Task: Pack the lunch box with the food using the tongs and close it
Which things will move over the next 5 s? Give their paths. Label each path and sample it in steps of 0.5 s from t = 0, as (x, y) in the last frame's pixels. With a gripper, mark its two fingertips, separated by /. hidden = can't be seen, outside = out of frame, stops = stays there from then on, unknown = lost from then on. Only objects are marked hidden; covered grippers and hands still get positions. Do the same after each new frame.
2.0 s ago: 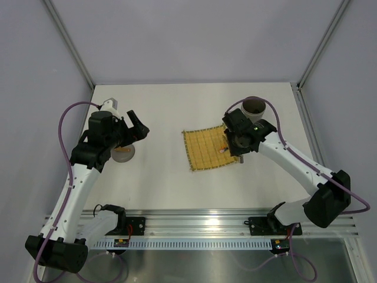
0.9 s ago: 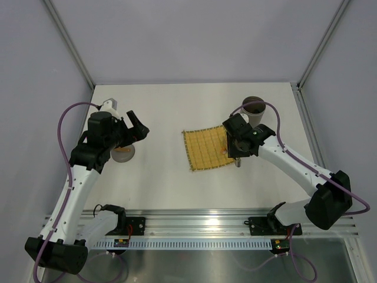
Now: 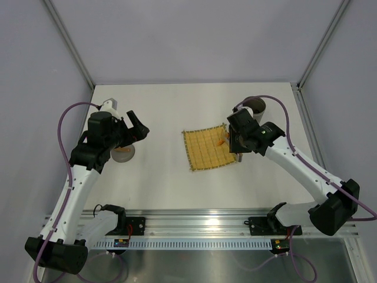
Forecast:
metal tongs: (232, 146) (230, 139) (240, 146) (250, 152) (260, 158) (270, 165) (280, 171) stops
orange food piece: (221, 142) (218, 134) (225, 129) (231, 125) (238, 120) (245, 116) (251, 111) hidden (252, 111) stops
left gripper: (131, 111)/(148, 130) (131, 111)/(148, 130) (131, 111)/(148, 130) (131, 111)/(148, 130) (131, 111)/(148, 130) (131, 111)/(148, 130) (131, 111)/(148, 130) (131, 113)/(146, 135) (130, 140)/(112, 159) (127, 142)/(113, 154) (126, 139)/(117, 150)
right gripper: (231, 152)/(241, 152) (229, 147)/(239, 146) (234, 144)/(244, 143) (238, 140)/(248, 141) (243, 137)/(253, 138) (247, 134)/(257, 135) (252, 130)/(262, 132) (224, 139)/(235, 139) (214, 144)/(224, 144) (216, 147)/(226, 147) (211, 151)/(221, 151)

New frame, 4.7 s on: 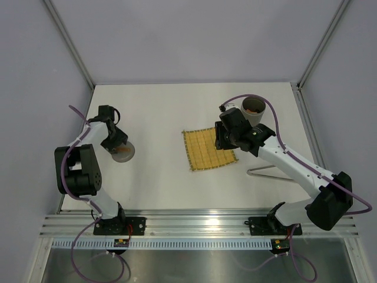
round grey lid with brown strap: (123, 152) (132, 154) (141, 156) (149, 159) (158, 161) (167, 164) stops
left gripper: (127, 142)/(114, 152) (125, 137)/(118, 149) (124, 132)/(122, 146) (123, 126)/(127, 143) (122, 121)/(131, 140) (121, 116)/(135, 137) stops
right gripper: (217, 149)/(227, 149) (207, 153)/(217, 152) (198, 157)/(208, 156) (188, 161)/(198, 159) (179, 165)/(188, 163) (170, 169)/(178, 166) (165, 171)/(176, 166) (162, 172)/(178, 165) (164, 170)/(177, 164) (170, 163)/(178, 160) (196, 127)/(206, 125)

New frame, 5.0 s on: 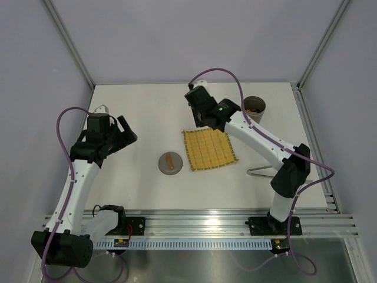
round grey lid with brown strap: (170, 163) (170, 163) (170, 163) (170, 163) (171, 163) (189, 136) (211, 109) (233, 104) (254, 100) stops
right gripper: (197, 127)/(206, 125) (190, 134)/(203, 132) (183, 142)/(199, 139) (170, 161)/(184, 155) (167, 164)/(174, 162) (187, 140)/(193, 138) (210, 113)/(215, 113) (232, 106)/(237, 106) (253, 98)/(258, 99) stops

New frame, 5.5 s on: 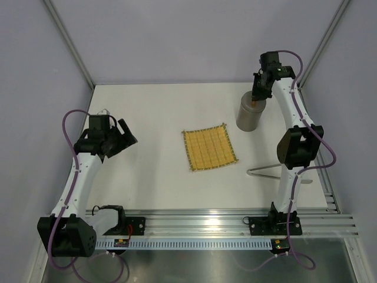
right gripper: (252, 100)/(257, 100) (254, 99)/(260, 99) (257, 97)/(262, 97) (253, 93)/(258, 94) (250, 99)/(256, 100) (250, 100)/(256, 100) (248, 96)/(258, 97) (248, 90)/(259, 93) (249, 87)/(260, 90) (247, 93)/(258, 95) (250, 84)/(261, 87)

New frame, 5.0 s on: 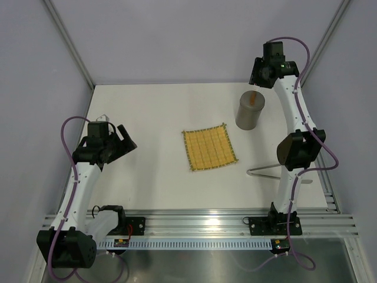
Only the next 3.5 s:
right gripper: (250, 84)/(261, 87) (247, 93)/(258, 96) (247, 96)/(258, 99) (245, 98)/(257, 101) (243, 96)/(255, 99) (243, 93)/(254, 96) (246, 91)/(259, 94) (247, 93)/(264, 97)

